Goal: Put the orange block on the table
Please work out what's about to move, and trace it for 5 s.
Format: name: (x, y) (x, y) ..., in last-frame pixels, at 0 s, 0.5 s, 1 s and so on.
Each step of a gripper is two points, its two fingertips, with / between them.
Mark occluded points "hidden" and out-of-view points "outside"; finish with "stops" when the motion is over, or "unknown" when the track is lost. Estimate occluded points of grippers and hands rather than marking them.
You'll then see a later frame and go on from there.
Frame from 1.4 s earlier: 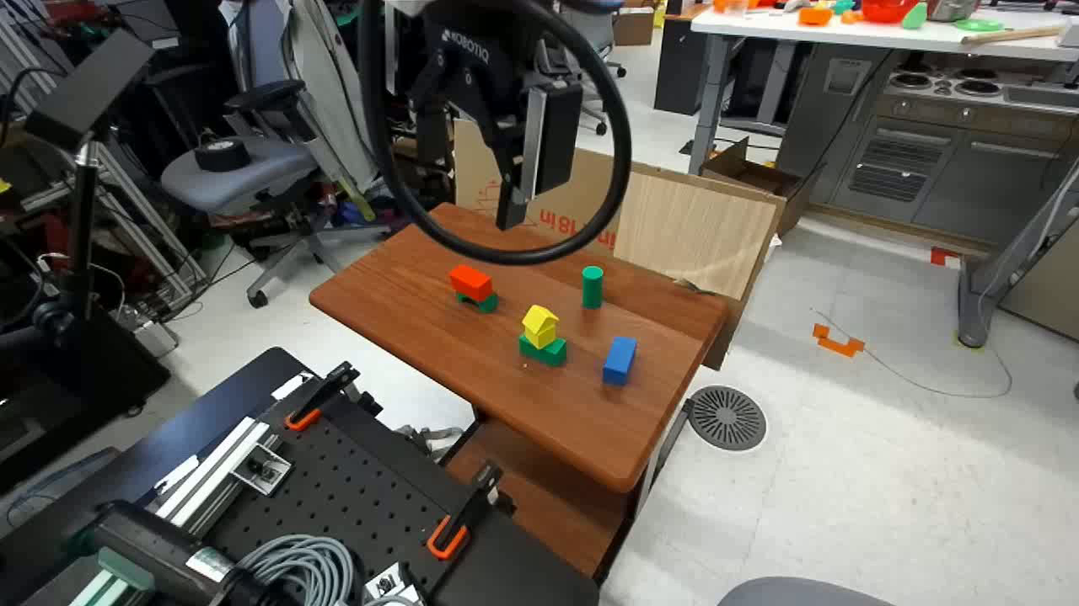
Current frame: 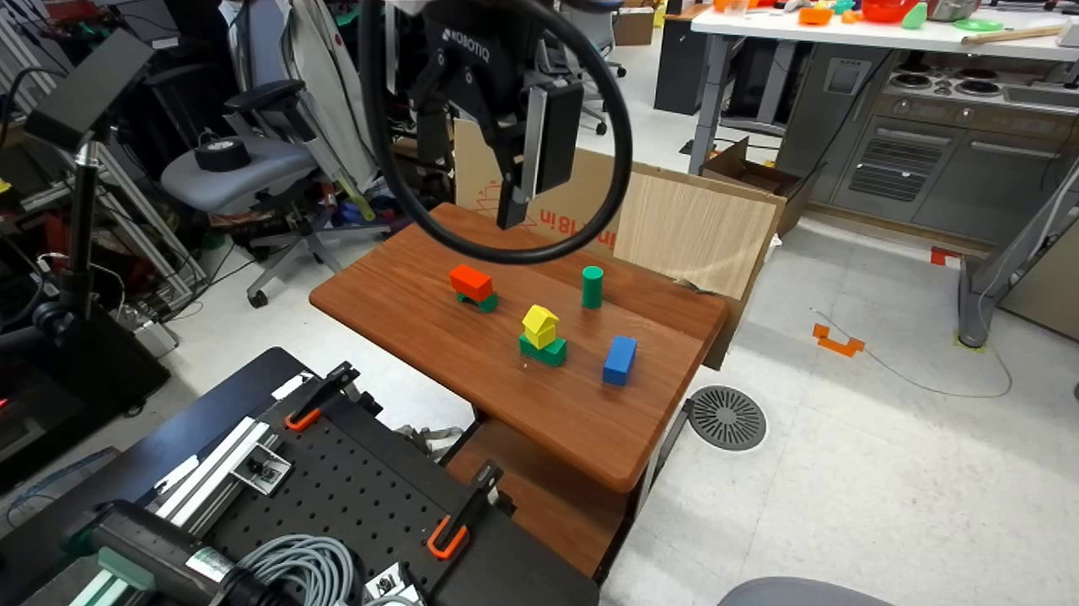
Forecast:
gripper: (508, 224)/(436, 164) (508, 224)/(436, 164) (508, 224)/(436, 164) (508, 213)/(445, 165) (501, 225)/(443, 198) (496, 263)/(444, 244) (470, 274)/(423, 257) (476, 275)/(433, 259) (482, 281)/(440, 267) (485, 292)/(444, 278) (480, 298)/(452, 289)

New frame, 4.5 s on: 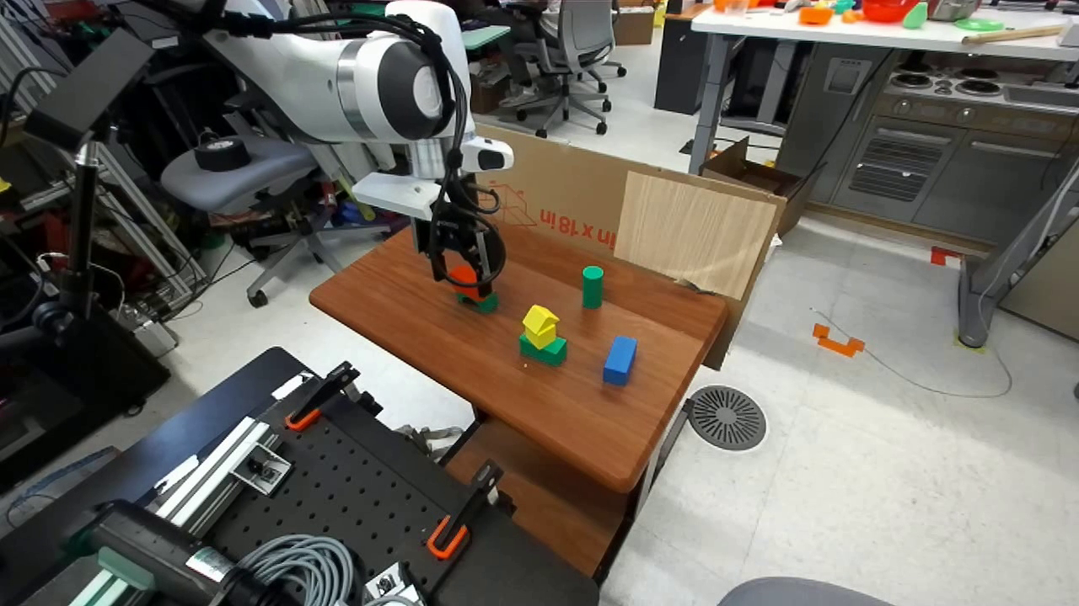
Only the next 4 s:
orange rectangular block: (469, 279) (464, 272) (465, 258) (429, 263) (415, 278) (412, 300) (410, 318) stops
gripper: (485, 293)/(444, 279) (480, 297)/(452, 288) (482, 283)/(453, 275) (446, 283)/(415, 277) (425, 295)/(391, 291) (425, 317)/(391, 314) (429, 335)/(396, 331) (443, 319)/(396, 312) (487, 244)/(435, 235)

